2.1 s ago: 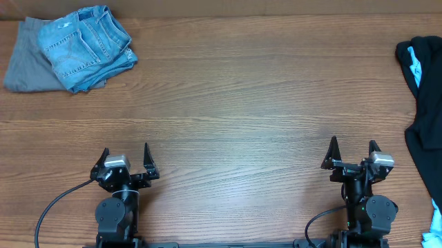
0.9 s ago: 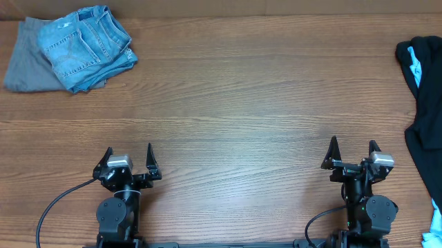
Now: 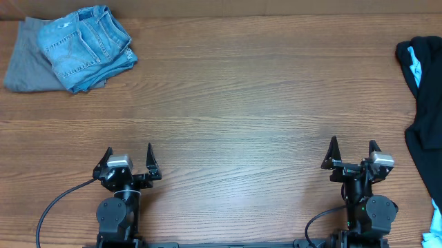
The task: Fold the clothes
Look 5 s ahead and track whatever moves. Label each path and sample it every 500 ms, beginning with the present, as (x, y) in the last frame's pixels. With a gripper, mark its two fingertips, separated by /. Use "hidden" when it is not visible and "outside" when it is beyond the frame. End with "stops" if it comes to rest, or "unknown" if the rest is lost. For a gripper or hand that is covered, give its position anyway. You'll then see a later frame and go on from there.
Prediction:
black t-shirt with white logo: (428, 117) (428, 117) (428, 117) (428, 117) (428, 117) (428, 117) (428, 117) (428, 117) (428, 117) (428, 117) (411, 112)
robot's right gripper: (333, 138)/(370, 142) (303, 150)/(328, 141) (309, 152)/(331, 134) (374, 69)/(405, 85) (416, 97)/(441, 123) (440, 116)/outside (433, 126)/outside (428, 133)/outside (435, 140)/(438, 144) (427, 133)/(427, 133) (413, 99)/(413, 99)

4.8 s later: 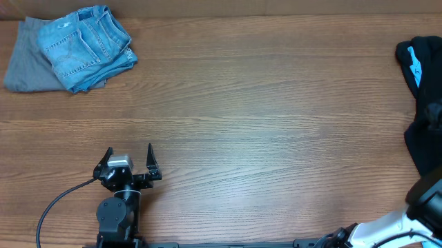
black t-shirt with white logo: (428, 116) (392, 108) (330, 112) (264, 119) (251, 120) stops
robot's left gripper: (112, 149)/(149, 145) (112, 149)/(149, 145) (112, 149)/(149, 145) (112, 149)/(149, 145) (112, 149)/(149, 145) (112, 149)/(149, 145) (119, 147)/(155, 145) (154, 138)/(185, 155) (160, 130)/(190, 138) (169, 130)/(199, 137) (171, 120)/(201, 133)
robot's right gripper: (434, 116)/(434, 116) (347, 73)/(347, 73) (187, 99)/(191, 99) (221, 96)/(256, 100) (261, 149)/(299, 157) (247, 168)/(277, 180) (241, 163)/(271, 175) stops

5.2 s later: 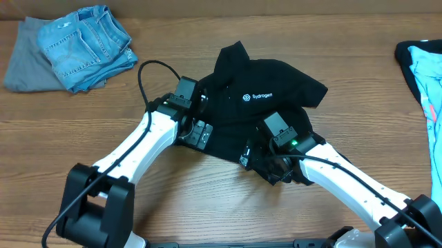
black t-shirt with white logo: (251, 120) (251, 120) (251, 120) (251, 120) (251, 120) (251, 120) (251, 120) (251, 120) (252, 120) (252, 122) (227, 141)
robot's left gripper: (171, 125)/(201, 137) (181, 132)/(190, 136) (186, 131)/(186, 131) (188, 118)/(188, 118) (188, 119)/(188, 119) (188, 119)/(188, 119) (188, 119)/(188, 119) (188, 119)/(188, 119) (186, 123)/(186, 123) (175, 99)/(175, 99) (129, 105)/(129, 105)
robot's right gripper: (243, 161)/(273, 173) (246, 166)/(277, 178) (247, 167)/(278, 179) (252, 174)/(279, 185) (257, 177)/(282, 186) (262, 171)/(286, 181) (263, 170)/(287, 180) (268, 175)/(284, 182) (281, 183)/(281, 183) (293, 175)/(293, 175) (334, 157)/(334, 157)

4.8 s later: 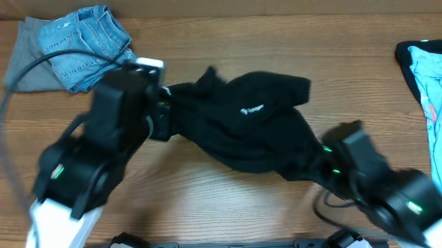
black t-shirt with white logo: (249, 123) (194, 170) (208, 185) (220, 123) (235, 86) (244, 81) (243, 106) (244, 128) (245, 151) (234, 187) (246, 117)
robot's left gripper: (156, 100)/(156, 100) (69, 138)/(69, 138) (54, 130)/(54, 130) (137, 12)/(137, 12) (78, 2)/(78, 2) (160, 77)/(160, 77) (163, 101)/(164, 101) (172, 117)/(172, 117) (132, 143)/(133, 143) (68, 114)/(68, 114) (162, 15)/(162, 15)
robot's right gripper: (314, 162)/(314, 162) (364, 152)/(364, 152) (384, 139)/(384, 140) (305, 47)/(305, 47) (430, 49)/(430, 49) (356, 99)/(356, 99) (367, 133)/(367, 133) (373, 152)/(374, 152) (407, 155)/(407, 155) outside (370, 35)/(370, 35)

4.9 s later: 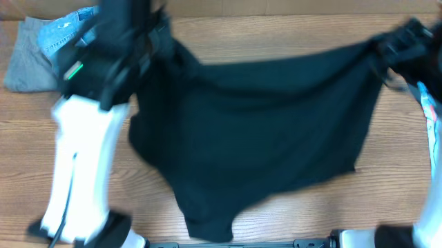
black t-shirt with white logo: (245, 124) (247, 87) stops
robot's left gripper: (149, 23)/(149, 23) (145, 27)/(178, 29) (152, 60)/(188, 66) (189, 115)/(224, 122) (208, 147)/(236, 156) (219, 164)/(242, 175) (210, 166)/(225, 172) (209, 177)/(210, 177) stops
robot's right gripper: (385, 42)/(385, 42) (324, 35)/(352, 55) (324, 64)/(355, 83) (331, 70)/(363, 88) (337, 85)/(367, 103) (335, 90)/(361, 106) (333, 94)/(356, 108) (333, 102)/(350, 112) (333, 102)/(349, 112) (332, 110)/(347, 119) (345, 119)/(345, 119)

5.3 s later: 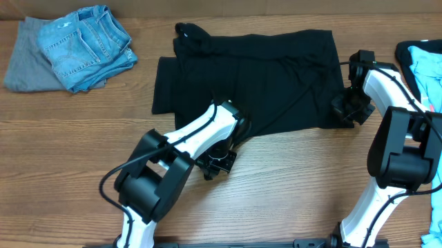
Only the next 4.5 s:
black t-shirt with white logo: (247, 90) (247, 90) (247, 90) (247, 90) (249, 94) (251, 103) (256, 113) (258, 106) stops
robot's left gripper: (209, 177)/(209, 177) (209, 175)/(210, 175) (210, 174)/(211, 175) (210, 175)/(210, 175) (208, 170)/(209, 170) (197, 181)/(197, 181) (194, 182)/(195, 182) (210, 137)/(211, 137) (190, 110)/(192, 111) (177, 105)/(191, 106)
robot's right gripper: (344, 120)/(345, 121) (335, 110)/(350, 121) (341, 114)/(343, 115) (345, 122)/(345, 122) (363, 126)/(364, 126) (366, 142)/(366, 142) (373, 154)/(373, 154) (366, 124)/(366, 124) (361, 118)/(361, 118) (350, 103)/(365, 121)

